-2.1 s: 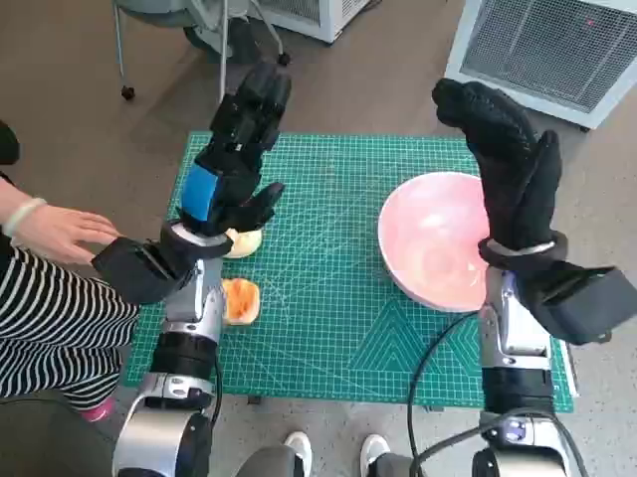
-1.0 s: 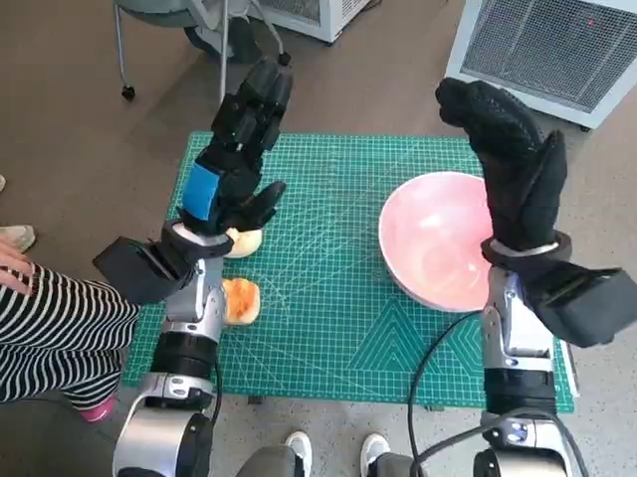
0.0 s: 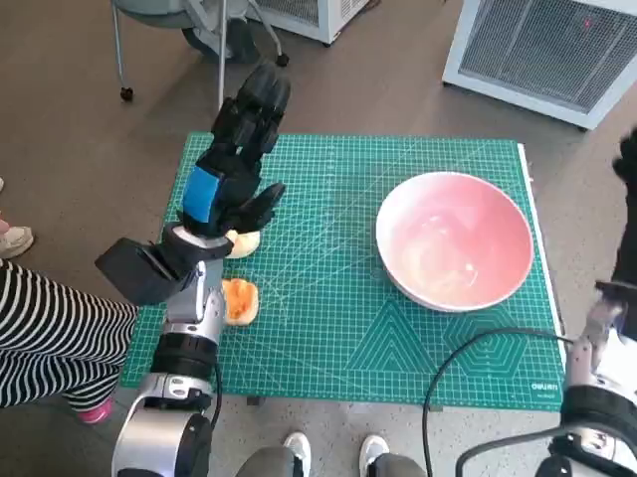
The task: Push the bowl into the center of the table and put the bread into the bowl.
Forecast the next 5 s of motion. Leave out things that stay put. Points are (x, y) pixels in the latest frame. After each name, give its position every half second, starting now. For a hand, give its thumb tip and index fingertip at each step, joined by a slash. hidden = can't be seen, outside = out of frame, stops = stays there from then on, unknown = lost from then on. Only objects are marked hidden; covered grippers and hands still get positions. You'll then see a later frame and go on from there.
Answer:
pink bowl: (456, 241) (456, 241) (456, 241) (456, 241) (433, 237) (411, 233) (390, 235) (372, 235) (357, 236) stops
left robot hand: (282, 187)/(285, 81) (279, 186)/(281, 82) (277, 185)/(278, 81) (274, 186)/(275, 81) (269, 186)/(269, 83) (266, 187)/(264, 85) (265, 188)/(263, 87) (267, 187)/(264, 87) (269, 187)/(267, 86) (278, 187)/(275, 85) (286, 186)/(284, 79)
right robot hand: (635, 164)/(625, 142) (635, 185)/(622, 177) (635, 197)/(599, 182) (613, 194)/(557, 178) (575, 181)/(524, 168) (540, 169)/(492, 159) (518, 165)/(470, 156) (498, 155)/(450, 148) (487, 143)/(437, 136) (516, 124)/(450, 108) (539, 112)/(456, 86)

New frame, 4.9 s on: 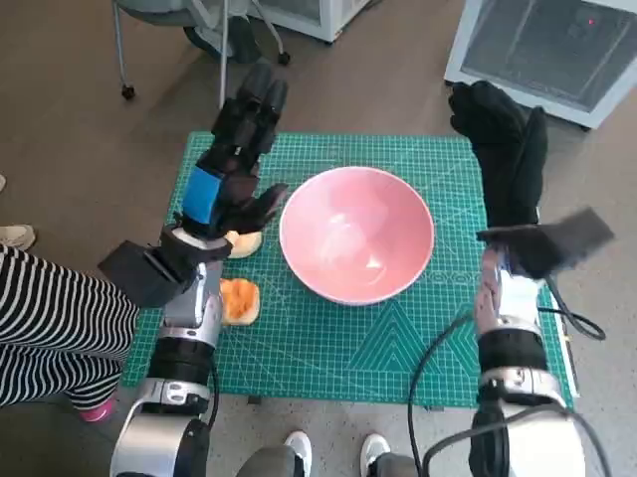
left robot hand: (285, 187)/(283, 83) (293, 181)/(291, 62) (301, 185)/(302, 50) (246, 196)/(255, 62) (203, 233)/(229, 103) (189, 276)/(231, 160) (194, 311)/(248, 215) (201, 332)/(257, 249) (208, 338)/(262, 264) (216, 335)/(266, 272) (224, 328)/(268, 278)
right robot hand: (538, 108)/(460, 85) (539, 125)/(441, 89) (530, 124)/(430, 90) (533, 129)/(431, 94) (534, 132)/(432, 96) (533, 132)/(432, 96) (537, 129)/(435, 93) (545, 128)/(439, 91) (550, 127)/(443, 90) stops

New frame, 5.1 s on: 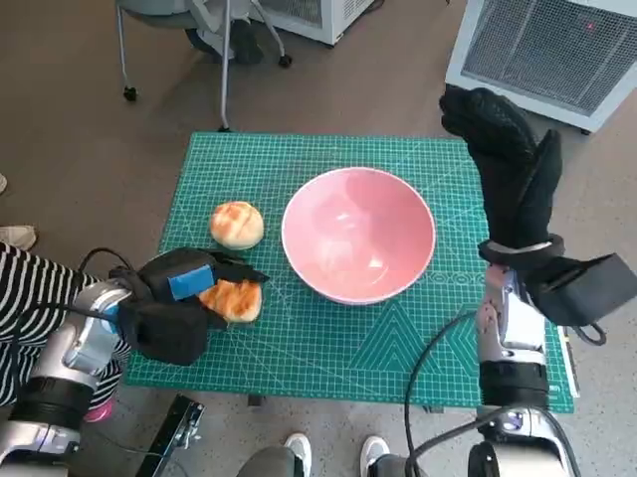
long striped bread: (222, 297) (222, 296) (221, 288) (263, 254) (305, 219) (347, 185) (354, 205) (360, 226) (360, 236) (360, 245) (360, 253)
left robot hand: (226, 326)/(268, 278) (224, 321)/(262, 285) (220, 314)/(262, 278) (263, 283)/(307, 244) (306, 252)/(353, 209) (348, 221)/(398, 175) (350, 235)/(401, 198) (351, 248)/(403, 221) (319, 231)/(371, 175) (286, 214)/(339, 129) (256, 201)/(309, 94)
right robot hand: (553, 131)/(446, 94) (554, 129)/(447, 93) (553, 129)/(446, 91) (559, 131)/(451, 94) (565, 134)/(457, 97) (570, 136)/(462, 100) (573, 138)/(464, 101) (575, 139)/(467, 102) stops

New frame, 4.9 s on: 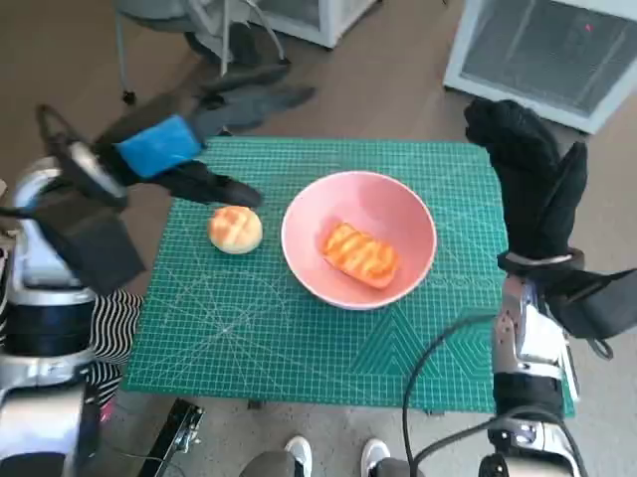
round bread bun: (236, 226) (236, 226) (236, 226) (236, 226) (236, 226) (236, 226) (236, 226) (235, 225) (231, 225) (228, 225) (249, 219)
left robot hand: (260, 200)/(314, 92) (238, 205)/(289, 102) (232, 216)/(277, 123) (234, 229)/(276, 149) (237, 236)/(274, 167) (236, 241)/(270, 183) (235, 246)/(266, 198) (233, 248)/(262, 209) (230, 247)/(258, 211) (226, 247)/(254, 214) (244, 241)/(274, 208)

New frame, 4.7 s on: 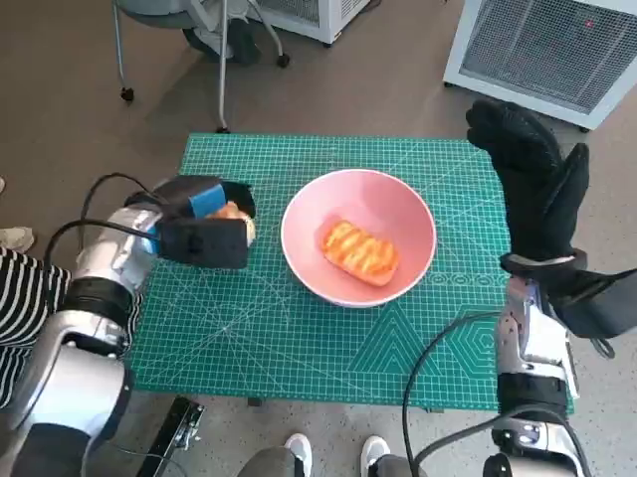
round bread bun: (227, 225) (263, 216) (299, 207) (335, 198) (340, 219) (344, 236) (337, 262) stops
left robot hand: (225, 246)/(252, 215) (257, 238)/(290, 204) (289, 229)/(327, 194) (320, 221)/(365, 184) (325, 240)/(370, 208) (328, 256)/(376, 225) (330, 249)/(391, 193) (330, 237)/(385, 141) (327, 218)/(368, 108) (324, 198)/(350, 81) (321, 178)/(331, 53)
right robot hand: (582, 145)/(473, 108) (582, 145)/(472, 109) (582, 146)/(472, 109) (582, 146)/(472, 109) (583, 147)/(472, 110) (584, 147)/(473, 109) (587, 142)/(473, 105) (592, 138)/(473, 99) (588, 136)/(467, 95) (581, 134)/(459, 91) (574, 133)/(451, 88)

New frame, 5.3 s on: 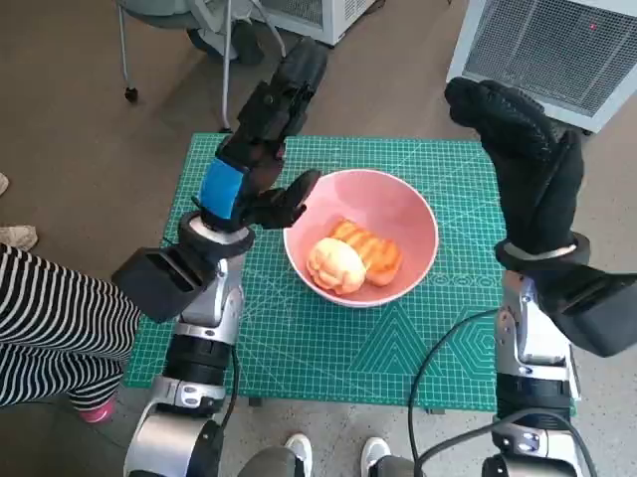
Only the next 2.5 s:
left robot hand: (317, 173)/(320, 50) (317, 174)/(311, 47) (309, 175)/(302, 50) (302, 178)/(297, 55) (297, 180)/(294, 59) (297, 181)/(294, 62)
right robot hand: (572, 132)/(451, 86) (573, 129)/(453, 84) (573, 127)/(453, 83) (573, 122)/(452, 80) (574, 117)/(452, 77) (572, 116)/(452, 77)

